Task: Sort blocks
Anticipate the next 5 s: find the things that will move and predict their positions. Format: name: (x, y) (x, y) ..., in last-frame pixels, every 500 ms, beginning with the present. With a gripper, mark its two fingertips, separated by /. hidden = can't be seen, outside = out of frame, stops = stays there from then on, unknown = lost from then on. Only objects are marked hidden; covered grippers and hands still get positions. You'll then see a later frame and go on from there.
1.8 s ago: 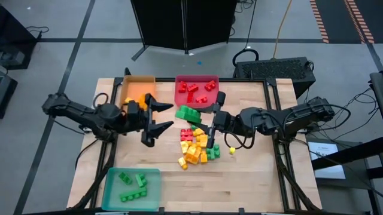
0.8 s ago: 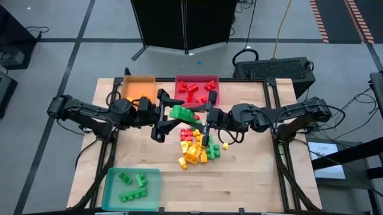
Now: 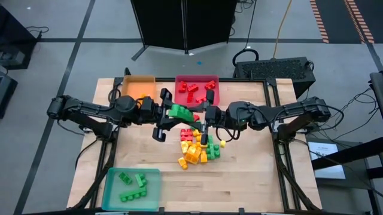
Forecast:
large green block: (181, 113) (170, 123) (148, 148) (137, 181) (137, 195) (138, 204) stops
square green block: (214, 152) (214, 152) (214, 152) (214, 152) (214, 152) (214, 152) (221, 153) (227, 153) hidden hidden hidden
robot's left gripper: (186, 107)/(185, 117) (180, 103)/(180, 112) (153, 146)/(151, 153) (136, 181)/(133, 189) (131, 186)/(127, 198) (131, 184)/(128, 197) (134, 182)/(131, 195) (135, 179)/(133, 193) (136, 178)/(134, 191) (139, 175)/(137, 189) (139, 175)/(137, 188)
robot's right gripper: (182, 118)/(183, 109) (184, 121)/(189, 102) (194, 126)/(198, 110) (194, 125)/(198, 109) (208, 132)/(214, 119) (212, 150)/(222, 141) (215, 151)/(225, 144) (225, 151)/(234, 144) (229, 151)/(239, 145) (230, 161)/(240, 157) (232, 158)/(236, 156)

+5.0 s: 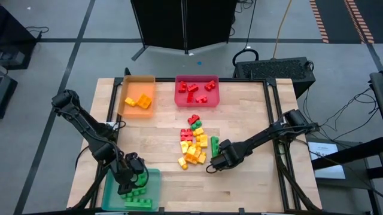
square green block: hidden hidden (200, 114) (198, 115) (195, 116) (193, 116) (193, 116) (192, 116) (179, 129) (141, 168) (130, 183)
robot's left gripper: (139, 175)/(137, 188) (155, 140)/(156, 152) (162, 102)/(158, 112) (184, 116)/(178, 131) (192, 108)/(187, 123) (196, 107)/(192, 122) (196, 110)/(193, 119) (195, 112)/(193, 119) (185, 126)/(183, 132) (134, 175)/(133, 180) (129, 179)/(125, 192)
robot's right gripper: (232, 158)/(236, 156) (220, 148)/(224, 145) (199, 120)/(202, 116) (192, 121)/(195, 116) (192, 122)/(194, 117) (191, 122)/(193, 117) (191, 121)/(193, 116) (190, 121)/(192, 116) (198, 138)/(205, 123) (206, 144)/(213, 131) (212, 142)/(222, 131)

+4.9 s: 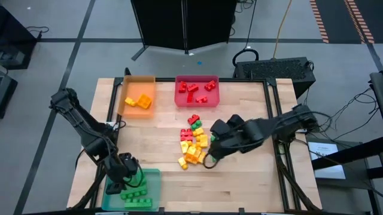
square green block: (130, 183) (129, 185) hidden hidden hidden (120, 181) stops
long green block: (215, 149) hidden (215, 149) (215, 149) (206, 137) (197, 125) (194, 121) (193, 125) (193, 127) (190, 130) (190, 130)
robot's left gripper: (129, 179)/(126, 190) (128, 180)/(125, 193) (133, 180)/(129, 193) (134, 178)/(131, 191) (142, 169)/(140, 182) (159, 121)/(161, 134) (179, 118)/(178, 132) (193, 112)/(191, 125) (199, 116)/(196, 127) (198, 116)/(195, 124) (197, 116)/(195, 122)
robot's right gripper: (212, 141)/(221, 130) (212, 150)/(221, 141) (213, 148)/(223, 143) (211, 153)/(220, 148) (214, 152)/(218, 150) (196, 129)/(199, 127) (190, 125)/(191, 120) (190, 129)/(191, 124) (190, 132)/(191, 126) (187, 135)/(188, 129) (187, 134)/(188, 129)

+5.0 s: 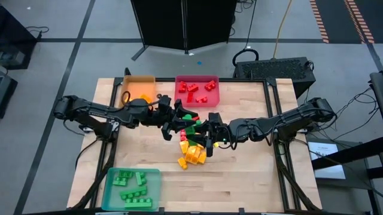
long green block: (190, 130) (174, 142) (159, 162) (144, 182) stops
small yellow block: (197, 152) (197, 152) (197, 152) (197, 152) hidden hidden hidden hidden hidden (192, 166) hidden
small yellow block: (202, 158) (202, 158) (202, 158) (202, 158) (202, 158) (201, 158) (201, 159) (215, 159) (248, 155) (266, 155) (265, 155)
small yellow block: (183, 163) (183, 163) (183, 163) (183, 163) (182, 163) (182, 163) (181, 163) (178, 168) (172, 174) stops
two-stud yellow block: (191, 156) (191, 156) (191, 156) (191, 156) (190, 158) (189, 158) (189, 159) (185, 163) (180, 169) stops
robot's left gripper: (197, 116)/(195, 122) (185, 134)/(182, 140) (145, 174)/(142, 182) (137, 167)/(135, 180) (141, 161)/(141, 174) (142, 157)/(143, 170) (143, 157)/(142, 170) (146, 152)/(146, 166) (151, 145)/(153, 158) (158, 142)/(160, 155) (159, 141)/(161, 154)
robot's right gripper: (187, 134)/(188, 129) (191, 146)/(196, 134) (199, 154)/(204, 142) (199, 148)/(205, 137) (196, 160)/(198, 146) (187, 163)/(192, 151) (185, 163)/(192, 152) (188, 167)/(195, 155) (194, 165)/(201, 153) (206, 165)/(213, 153) (194, 168)/(193, 154)

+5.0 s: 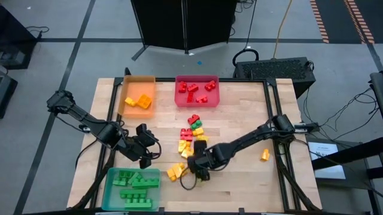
small yellow block: hidden hidden hidden hidden hidden (191, 118) (198, 104) (195, 100) (193, 100) (191, 101) (188, 103)
two-stud yellow block: (189, 153) (188, 153) (187, 153) (184, 153) (181, 153) stops
robot's left gripper: (159, 141)/(161, 154) (159, 141)/(161, 154) (159, 141)/(161, 154) (161, 138)/(164, 151) (166, 131)/(170, 144) (175, 123)/(179, 136) (183, 104)/(185, 119) (192, 99)/(194, 113) (194, 97)/(194, 111) (195, 97)/(194, 111) (196, 101)/(195, 113)
robot's right gripper: (194, 168)/(193, 154) (192, 176)/(187, 162) (196, 172)/(194, 161) (195, 163)/(194, 158) (181, 138)/(182, 134) (191, 119)/(193, 114) (195, 106)/(197, 101) (190, 102)/(191, 97) (190, 104)/(191, 99) (186, 106)/(187, 101) (184, 109)/(184, 104)

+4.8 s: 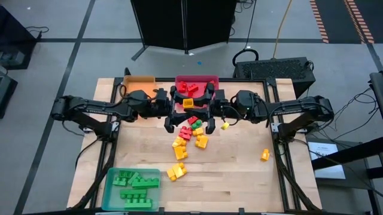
small yellow block: (188, 103) (188, 102) (189, 103) (188, 98) (172, 86) (145, 97) hidden hidden (147, 110) stops
robot's left gripper: (196, 99)/(195, 113) (196, 103)/(195, 111) (196, 105)/(196, 110) (195, 98)/(195, 103) (169, 87)/(172, 91) (141, 98)/(146, 100) (153, 109)/(159, 115) (170, 127)/(173, 137) (175, 132)/(180, 141) (174, 136)/(181, 143) (179, 136)/(185, 144)
robot's right gripper: (184, 108)/(184, 103) (184, 109)/(184, 103) (183, 111)/(184, 104) (196, 105)/(197, 96) (214, 101)/(214, 92) (214, 106)/(215, 96) (214, 111)/(214, 102) (214, 112)/(215, 103) (214, 113)/(215, 104) stops

